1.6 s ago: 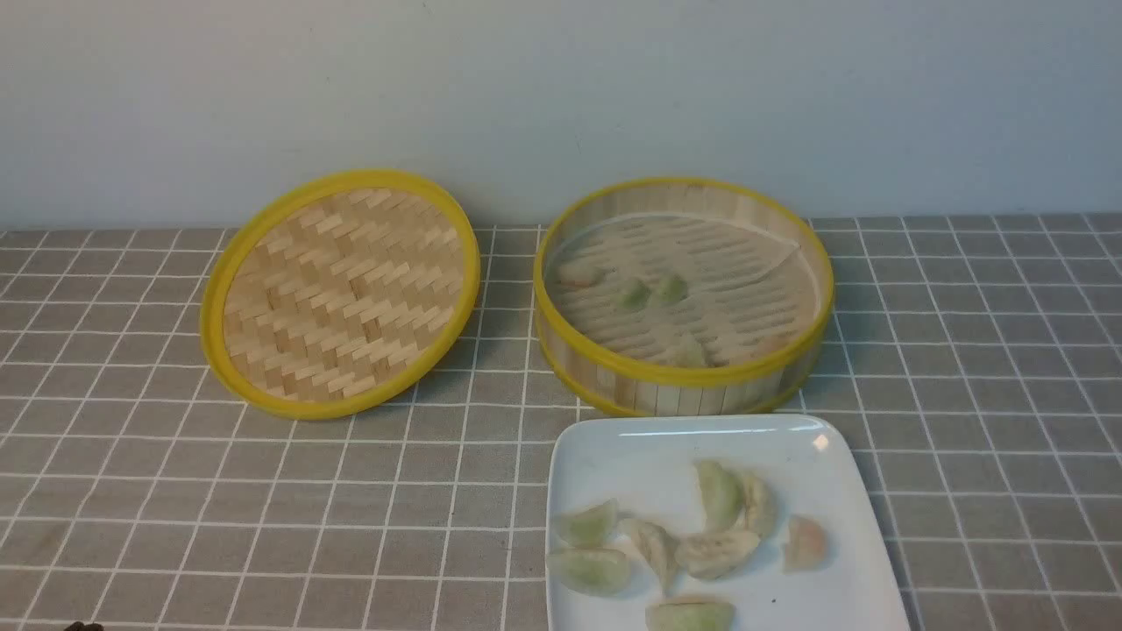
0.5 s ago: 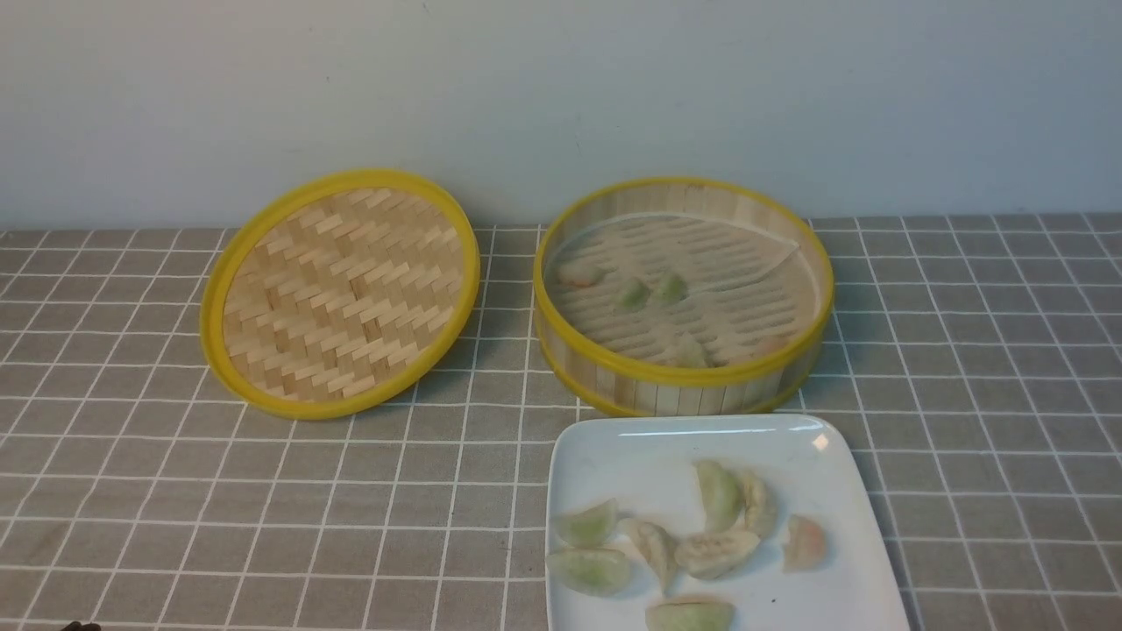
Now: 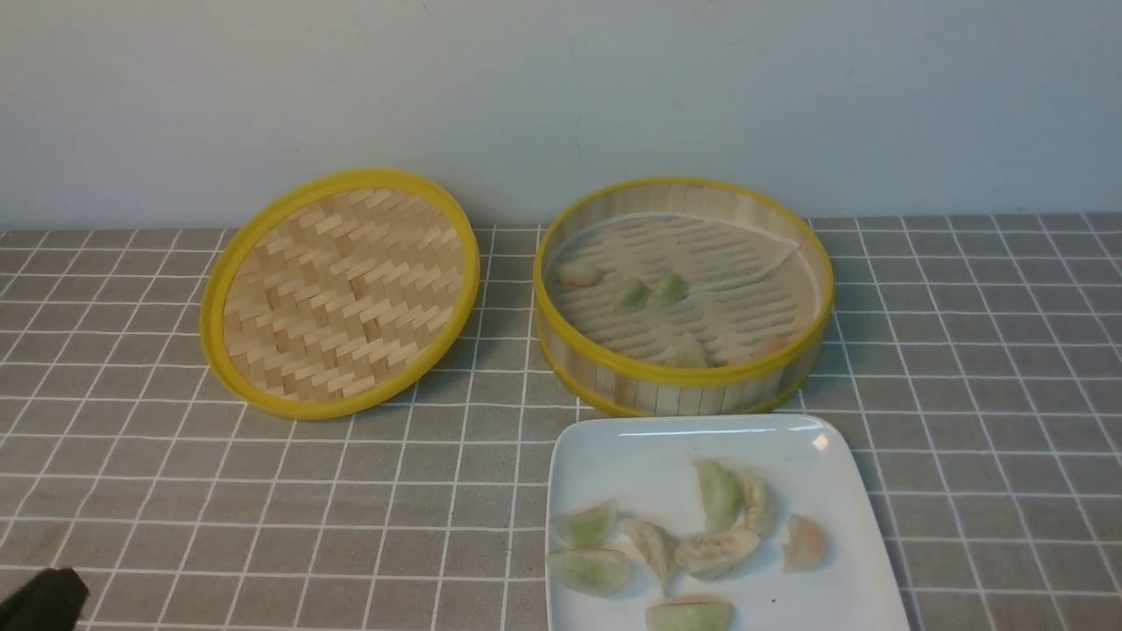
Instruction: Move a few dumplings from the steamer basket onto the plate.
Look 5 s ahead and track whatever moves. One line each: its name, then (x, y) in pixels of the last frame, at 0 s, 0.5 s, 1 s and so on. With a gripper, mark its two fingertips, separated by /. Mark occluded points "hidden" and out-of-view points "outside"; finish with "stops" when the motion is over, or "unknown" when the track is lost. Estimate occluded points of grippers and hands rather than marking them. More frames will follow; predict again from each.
pink dumpling: (580, 273) (580, 273) (580, 273) (580, 273) (580, 273) (580, 273) hidden hidden hidden hidden (657, 505)
robot's left gripper: (68, 593)/(68, 593) outside (303, 384)/(303, 384) (546, 294)/(546, 294) (598, 234)/(598, 234) (584, 241)/(605, 253) (573, 252)/(613, 280) (572, 272)/(588, 283) (572, 210)/(588, 221) (636, 321)/(656, 332) (671, 456)/(693, 478)

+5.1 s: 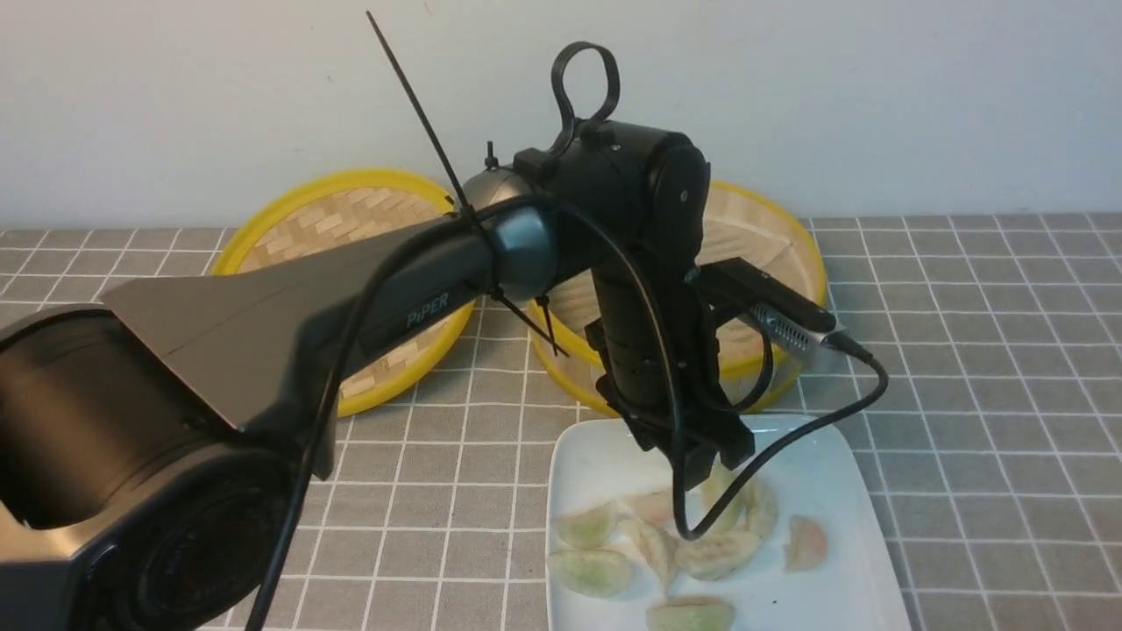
green dumpling: hidden hidden (633, 294) hidden hidden hidden (596, 498) stops
robot's left gripper: (663, 450)/(696, 481) (609, 241)/(652, 271) (612, 259)/(649, 286) (613, 284)/(648, 311) (607, 293)/(617, 302) (592, 169)/(606, 178) (581, 448)/(593, 458) (581, 437)/(623, 472) (595, 331)/(596, 331) (370, 265)/(370, 265) (272, 508)/(272, 508)

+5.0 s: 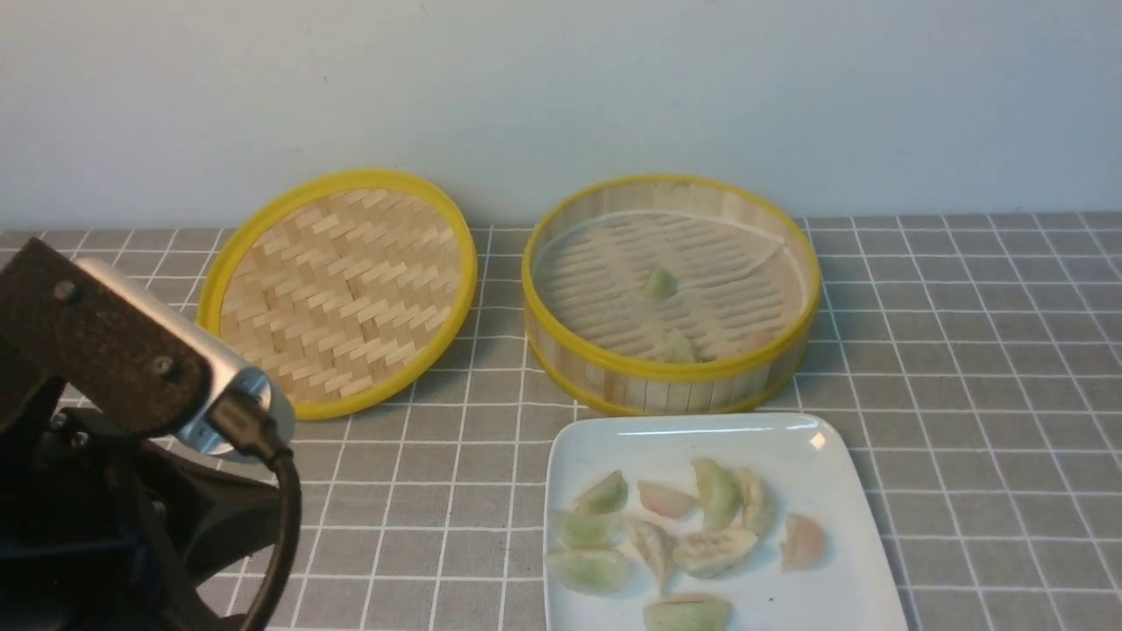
pale green dumpling: (680, 352) (680, 352) (680, 352) (680, 352) (688, 342) (747, 382) (809, 509) (821, 586) (831, 582) stops
robot's left gripper: (274, 513)/(274, 513) (216, 601)/(216, 601) outside outside outside outside outside outside outside outside outside
robot's right gripper: outside (859, 230)/(859, 230) (709, 276)/(716, 275) (637, 321)/(691, 316) (674, 346)/(690, 344) (724, 280)/(737, 277) (804, 528)/(818, 526) (761, 532)/(813, 522) (1112, 181)/(1113, 181) outside outside

